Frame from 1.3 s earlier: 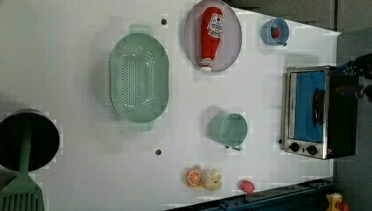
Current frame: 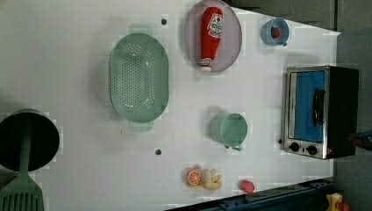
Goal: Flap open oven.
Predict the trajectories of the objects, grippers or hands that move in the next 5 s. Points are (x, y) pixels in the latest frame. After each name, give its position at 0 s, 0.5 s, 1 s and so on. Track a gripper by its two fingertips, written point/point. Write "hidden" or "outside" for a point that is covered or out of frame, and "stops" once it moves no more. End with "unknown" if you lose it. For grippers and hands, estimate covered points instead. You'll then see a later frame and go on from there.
blue oven door with black handle: (309, 107) (309, 107) (309, 107) (309, 107) (309, 107) (309, 107) (308, 107) (307, 107) (301, 107) (287, 106) (280, 106)
robot gripper: (349, 138)/(353, 143) (344, 129)/(346, 133) (340, 122)/(340, 125) (336, 115)/(336, 118) (331, 110)/(331, 112) (326, 108)/(326, 111) (322, 108)/(322, 111) (318, 108)/(318, 111) (298, 107)/(298, 110) (271, 107)/(271, 110) (264, 108)/(264, 111)

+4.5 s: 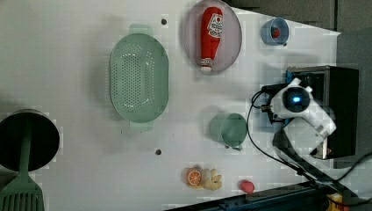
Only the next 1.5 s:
blue oven door with black handle: (287, 106) (280, 106) stops
robot gripper: (271, 107)/(271, 110) (264, 108)/(264, 111) (263, 105)/(263, 108) (267, 98)/(267, 101)

